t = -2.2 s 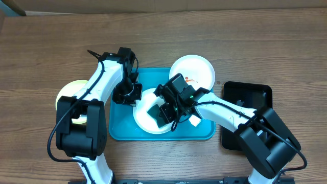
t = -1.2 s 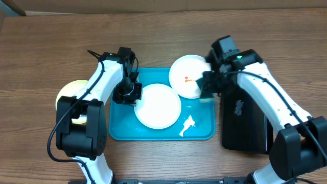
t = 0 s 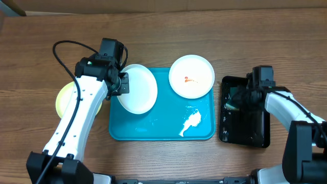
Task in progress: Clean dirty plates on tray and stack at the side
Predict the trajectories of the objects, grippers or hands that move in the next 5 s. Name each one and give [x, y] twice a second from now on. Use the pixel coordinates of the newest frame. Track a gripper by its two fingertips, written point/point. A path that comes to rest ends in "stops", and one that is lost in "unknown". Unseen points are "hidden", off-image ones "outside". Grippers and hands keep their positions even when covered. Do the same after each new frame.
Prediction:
white plate: [137, 89] [137, 90] [137, 91] [137, 91] [137, 91] [135, 87] [133, 81] [130, 76] [133, 73] [133, 73] [113, 89]
green sponge: [234, 99] [229, 102] [229, 101] [236, 92] [235, 107] [234, 109] [234, 106] [234, 103] stops
black water tray: [245, 112] [241, 115] [241, 113] [241, 113] [241, 113] [240, 111] [239, 108] [239, 106] stops
robot's left gripper: [116, 89]/[116, 89] [117, 89]/[117, 89] [117, 90]/[117, 90] [117, 90]/[117, 90] [117, 90]/[117, 90] [117, 90]/[117, 90] [117, 90]/[117, 90] [106, 75]/[106, 75] [122, 70]/[122, 70] [122, 70]/[122, 70] [95, 84]/[95, 84]
robot's right gripper: [236, 101]/[236, 101] [231, 104]/[231, 104] [232, 103]/[232, 103] [238, 92]/[238, 92] [237, 115]/[237, 115] [234, 104]/[234, 104] stops

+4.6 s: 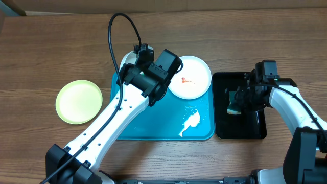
white plate: [132, 73] [108, 93] [78, 90] [82, 94] [82, 99] stops
pale pinkish-white plate: [189, 77] [189, 77] [189, 77] [189, 77] [189, 77] [189, 77] [189, 77] [188, 78] [183, 84] [179, 89] [174, 94]
robot's left gripper: [121, 71]/[122, 71] [87, 87]/[87, 87] [53, 94]/[53, 94] [57, 99]/[58, 99] [54, 105]/[72, 92] [103, 85]/[126, 78] [139, 59]/[162, 61] [153, 65]/[173, 67] [163, 74]/[172, 74] [165, 84]/[165, 84] [147, 91]/[148, 91]

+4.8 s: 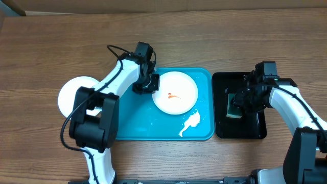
pale pinkish-white plate: [175, 93] [171, 97] [169, 99] [169, 99] [169, 99] [169, 99] [172, 100] [176, 102] [181, 104] stops
green sponge: [235, 106] [235, 106] [234, 106] [235, 101] [235, 100] [236, 96] [222, 95] [200, 99] [179, 103] [180, 103] [184, 101]
robot's left gripper: [152, 92]/[152, 92] [147, 97]/[147, 97] [146, 99]/[146, 99] [146, 99]/[146, 99] [146, 99]/[146, 99] [146, 99]/[146, 99] [148, 99]/[148, 99] [159, 102]/[159, 102] stops
robot's right gripper: [232, 105]/[241, 108] [232, 106]/[241, 108] [234, 111]/[234, 111] [239, 92]/[239, 92] [235, 109]/[235, 109] [237, 101]/[238, 101] [212, 95]/[212, 95] [179, 100]/[179, 100] [178, 108]/[178, 108] [184, 109]/[184, 109] [189, 107]/[189, 107]

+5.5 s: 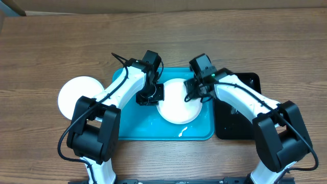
pale pinkish-white plate: [179, 101] [179, 103] [175, 102] [170, 99] [163, 95] [153, 89] [136, 81] [110, 75] [119, 70] [132, 66] [136, 71]
green sponge: [191, 89] [210, 76] [228, 90] [230, 98] [230, 102] [230, 104] stops
black water tray: [239, 106] [239, 106] [239, 106] [243, 103] [247, 100] stops
robot's left gripper: [156, 104]/[156, 104] [156, 104]/[156, 104] [152, 103]/[152, 103] [147, 97]/[148, 97] [144, 97]/[144, 97] [141, 93]/[141, 93] [109, 89]/[109, 89] [86, 85]/[86, 85] [100, 73]/[100, 73] [109, 68]/[109, 68] [120, 67]/[120, 67]
robot's right gripper: [195, 92]/[195, 92] [208, 78]/[208, 78] [235, 94]/[235, 94] [223, 112]/[225, 112] [232, 108]/[234, 108] [223, 108]/[245, 114] stops

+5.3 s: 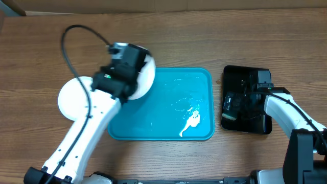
pale pinkish-white plate: [138, 74] [104, 82] [78, 90] [84, 97] stops
robot's left gripper: [109, 74]/[109, 74] [66, 91]/[66, 91] [59, 105]/[59, 105] [55, 115]/[70, 101] [64, 91]/[83, 79] [89, 98]/[115, 91] [89, 107]/[116, 103] [84, 117]/[114, 116] stops
robot's right gripper: [224, 107]/[245, 114] [224, 108]/[245, 114] [224, 108]/[245, 114] [224, 108]/[245, 114] [225, 103]/[247, 109] [224, 92]/[247, 95] [230, 99]/[256, 101] [236, 110]/[263, 110] [236, 110]/[262, 110] [246, 103]/[276, 101] [243, 101]/[272, 97]

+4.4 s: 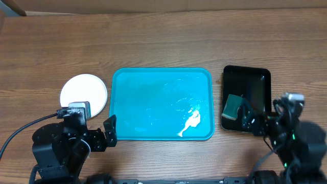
robot's left gripper: [84, 118]/[114, 117] [84, 118]/[115, 117] [84, 118]/[115, 117] [84, 118]/[115, 117] [84, 118]/[115, 117] [83, 117]/[114, 116] [93, 115]/[120, 116] [94, 103]/[122, 106] [98, 107]/[125, 110] stops
robot's right gripper: [244, 103]/[273, 103] [244, 102]/[273, 98] [237, 105]/[264, 103] stops

